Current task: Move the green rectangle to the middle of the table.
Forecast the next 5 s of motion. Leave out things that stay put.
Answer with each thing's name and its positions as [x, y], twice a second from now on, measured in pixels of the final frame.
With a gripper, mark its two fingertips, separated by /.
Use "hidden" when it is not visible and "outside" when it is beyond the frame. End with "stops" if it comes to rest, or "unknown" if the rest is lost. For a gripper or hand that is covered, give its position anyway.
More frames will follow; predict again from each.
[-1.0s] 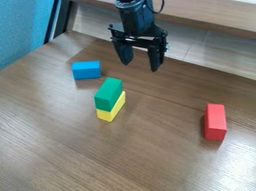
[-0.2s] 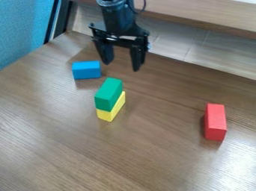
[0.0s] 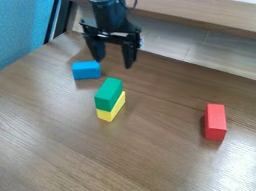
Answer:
green rectangular block: [108, 95] [108, 95] [108, 95] [104, 94] [100, 93] [103, 77] [118, 70] [144, 84] [162, 100] [164, 114] [165, 116]
black robot gripper: [98, 62]/[128, 68] [88, 74]/[118, 79] [87, 87]/[117, 89] [87, 94]/[112, 97] [87, 102]/[107, 104] [91, 87]/[112, 90] [105, 80]/[127, 83] [130, 93]/[152, 98] [148, 107]/[169, 113] [150, 121]/[171, 128] [146, 122]/[175, 132]

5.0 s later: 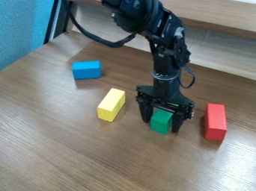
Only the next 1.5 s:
black robot gripper: [146, 122]/[175, 132] [143, 104]/[172, 114] [140, 87]/[169, 96] [137, 69]/[165, 77]

